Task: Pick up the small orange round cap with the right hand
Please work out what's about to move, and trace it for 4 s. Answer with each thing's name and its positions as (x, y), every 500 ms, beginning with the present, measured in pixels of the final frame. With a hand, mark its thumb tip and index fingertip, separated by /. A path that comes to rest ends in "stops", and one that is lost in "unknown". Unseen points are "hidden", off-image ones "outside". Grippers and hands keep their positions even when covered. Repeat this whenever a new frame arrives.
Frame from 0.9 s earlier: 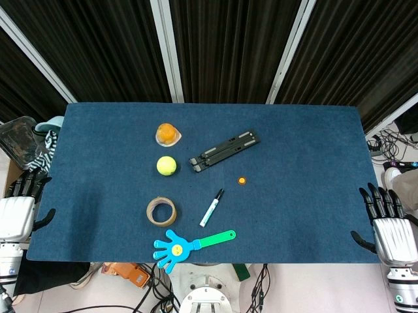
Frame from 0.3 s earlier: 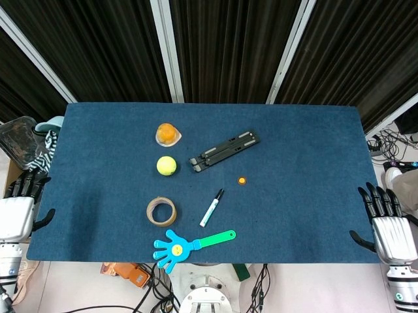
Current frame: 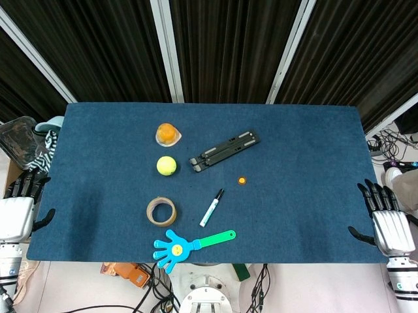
small orange round cap: (242, 181) (242, 181) (242, 181) (242, 181) (242, 181) (242, 181) (242, 181) (242, 181) (241, 172)
right robot hand: (349, 228)/(358, 185) (330, 212)/(334, 170) (294, 193)/(290, 155) (265, 190)/(257, 157) (251, 189)/(244, 163) (246, 187)/(243, 171) (243, 186)/(242, 174) (242, 186)/(241, 176) (240, 177)/(240, 167)

